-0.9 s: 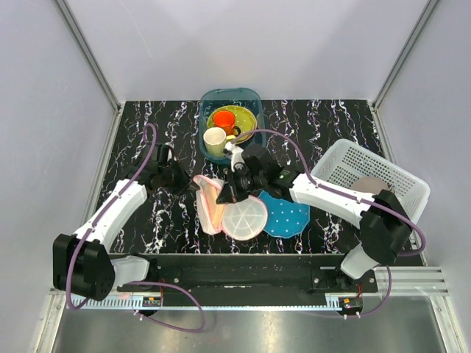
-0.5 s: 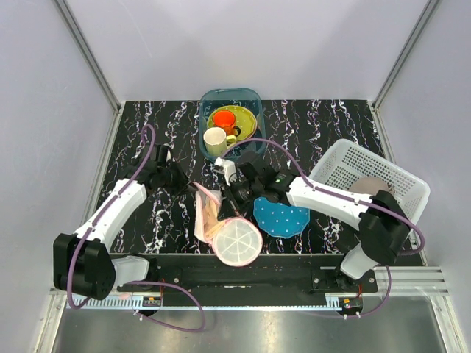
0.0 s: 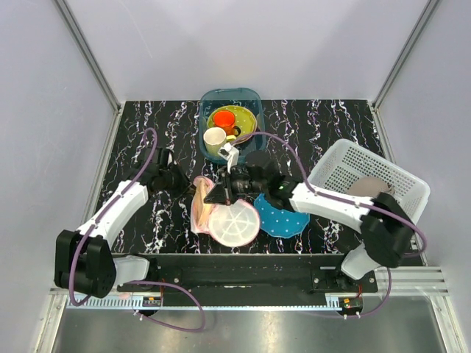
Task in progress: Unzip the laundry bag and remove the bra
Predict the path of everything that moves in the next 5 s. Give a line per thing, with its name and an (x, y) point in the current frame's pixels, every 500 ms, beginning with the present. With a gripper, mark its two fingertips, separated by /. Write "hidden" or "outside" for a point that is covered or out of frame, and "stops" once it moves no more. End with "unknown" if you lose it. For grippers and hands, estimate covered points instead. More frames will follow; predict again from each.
white mesh laundry bag with pink trim: (223, 215) (224, 213) (227, 206) (227, 203) (228, 195) (218, 184) (171, 177) (175, 159) (171, 150) (164, 160) (166, 160)
peach bra: (203, 204) (202, 196) (206, 189) (205, 187) (221, 185) (249, 185) (320, 134) (339, 182) stops
robot's left gripper: (199, 191)/(199, 191) (201, 195)/(201, 195) (203, 194)/(203, 194) (203, 193)/(203, 193) (190, 193)/(190, 193) (186, 191)/(186, 191) (165, 149)/(165, 149) (158, 133)/(158, 133) (158, 122)/(158, 122) (148, 142)/(165, 125) (152, 179)/(172, 166)
robot's right gripper: (205, 200)/(205, 200) (205, 192)/(205, 192) (207, 201)/(207, 201) (208, 178)/(208, 178) (239, 175)/(239, 175) (244, 158)/(244, 158) (316, 120)/(316, 120) (351, 162)/(352, 162) (338, 151)/(363, 163) (333, 154)/(357, 165) (330, 154)/(355, 165)

